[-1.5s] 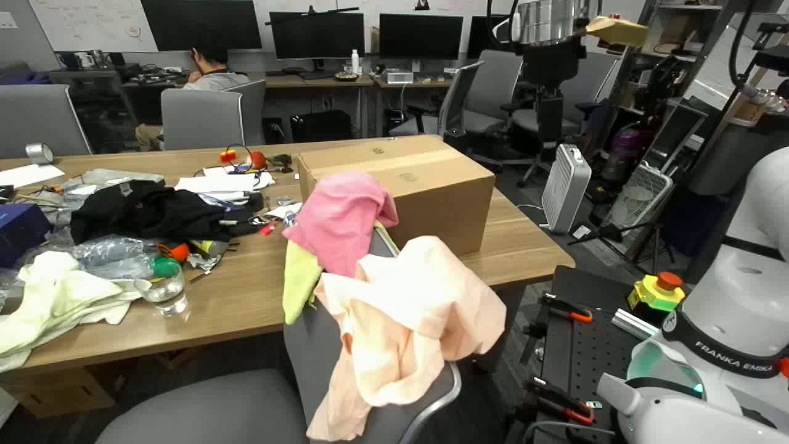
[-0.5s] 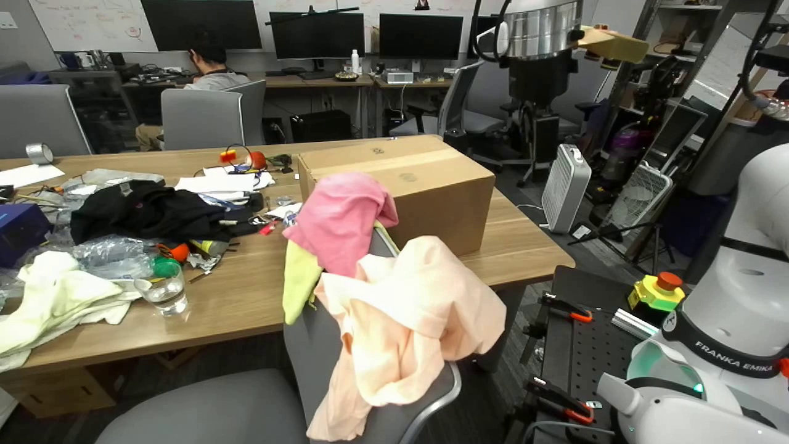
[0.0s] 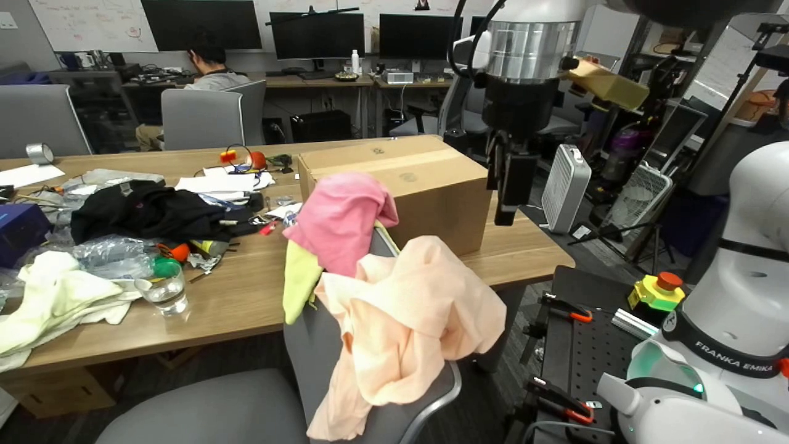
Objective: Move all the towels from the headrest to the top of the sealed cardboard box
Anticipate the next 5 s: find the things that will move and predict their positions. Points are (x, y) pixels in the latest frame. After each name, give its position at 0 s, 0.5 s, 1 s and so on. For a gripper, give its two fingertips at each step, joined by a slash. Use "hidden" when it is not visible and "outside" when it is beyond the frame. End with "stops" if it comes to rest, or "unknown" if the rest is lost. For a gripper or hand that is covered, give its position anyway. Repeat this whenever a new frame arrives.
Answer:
peach towel: (402, 324) (402, 324) (402, 324) (401, 325) (398, 326) (394, 329) (394, 332) (399, 321) (398, 272) (377, 186) (343, 94)
gripper: (494, 189)/(503, 222) (474, 216)/(481, 257) (473, 243)/(484, 294) (464, 266)/(479, 323) (447, 270)/(460, 330) (442, 275)/(455, 335) (442, 292)/(449, 327) (449, 301)/(452, 310) (449, 221)/(452, 229) (425, 115)/(429, 122) outside

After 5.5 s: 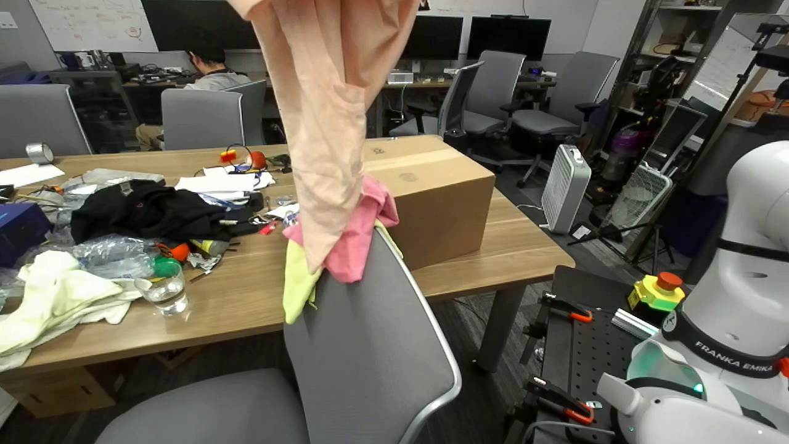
peach towel: (328, 62) (336, 59) (371, 40) (404, 39) (417, 49) (418, 61) (414, 134) (413, 158) stops
gripper: outside outside outside outside outside outside outside/(424, 3) (447, 11)/(420, 37) (443, 66)/(433, 100) (419, 118)/(423, 160) (399, 161)/(403, 206)

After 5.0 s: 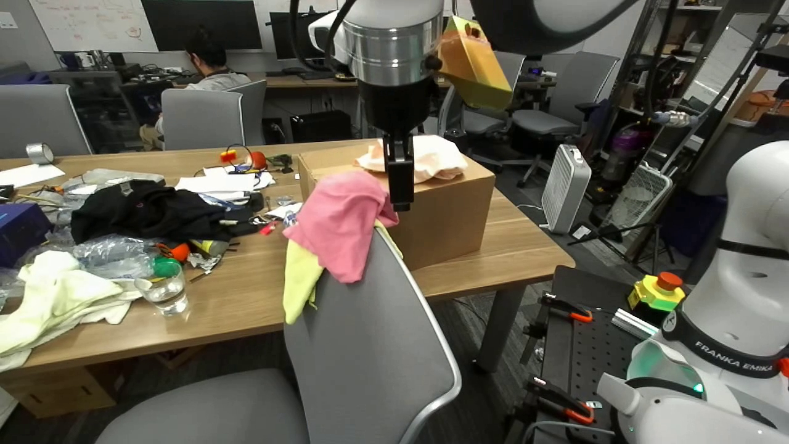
pink towel: (341, 221) (341, 221) (341, 221) (341, 221) (341, 224) (341, 224) (340, 217) (315, 142) (302, 58) (354, 46) (391, 52)
gripper: (399, 161)/(403, 206) (386, 184)/(384, 230) (374, 186)/(366, 233) (369, 178)/(357, 226) (374, 186)/(362, 231) (370, 202)/(366, 219) (363, 199)/(362, 202) (328, 115)/(327, 118) (315, 17)/(313, 19) (357, 12)/(355, 14) (403, 9)/(401, 11)

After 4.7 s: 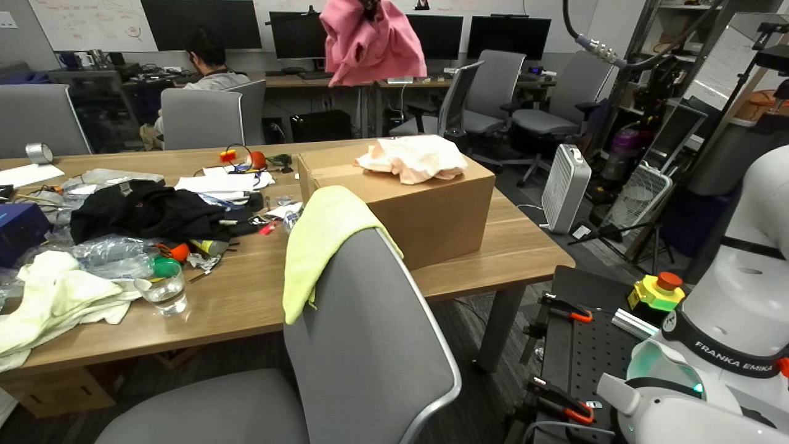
pink towel: (371, 42) (401, 57) (426, 74) (426, 103) (425, 132) (424, 155) stops
gripper: (374, 13)/(372, 15) (416, 4)/(413, 6) outside/(420, 7) (431, 1)/(400, 26) (408, 29)/(379, 61) (399, 65)/(380, 99) (398, 122)/(398, 156) (396, 167)/(404, 208) (382, 188)/(384, 232) (373, 203)/(369, 248) (369, 210)/(361, 255)

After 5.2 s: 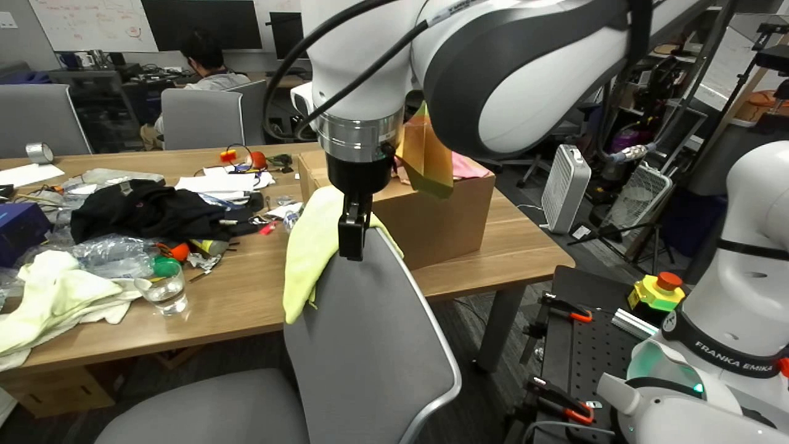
yellow towel: (325, 241) (325, 241) (326, 241) (328, 242) (328, 240) (328, 236) (330, 203) (332, 156) (337, 119) (351, 99) (376, 62)
gripper: (366, 210)/(357, 255) (358, 204)/(344, 248) (353, 196)/(337, 238) (353, 192)/(335, 232) (352, 197)/(337, 229) (344, 206)/(339, 215) (338, 189)/(335, 194) (329, 105)/(326, 109) (334, 69)/(330, 73) (351, 54)/(347, 58) (383, 17)/(379, 21)

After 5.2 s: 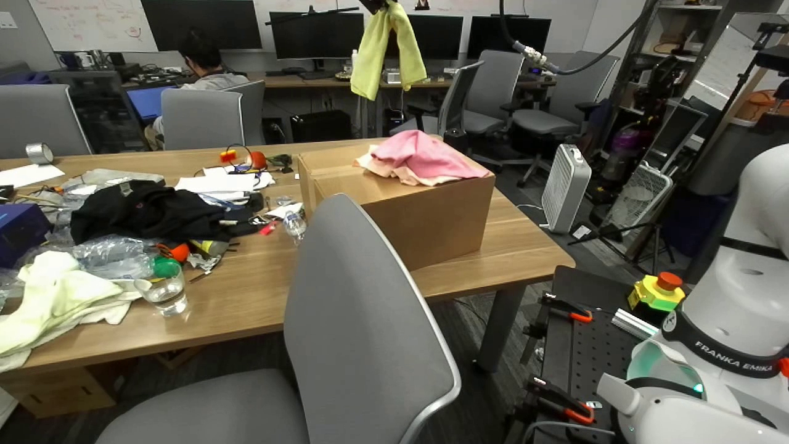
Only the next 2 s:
yellow towel: (387, 51) (402, 125) (402, 146) stops
gripper: (396, 7)/(392, 11) (413, 5)/(397, 18) (421, 29)/(390, 56) (448, 69)/(423, 98) (481, 52)/(472, 77)

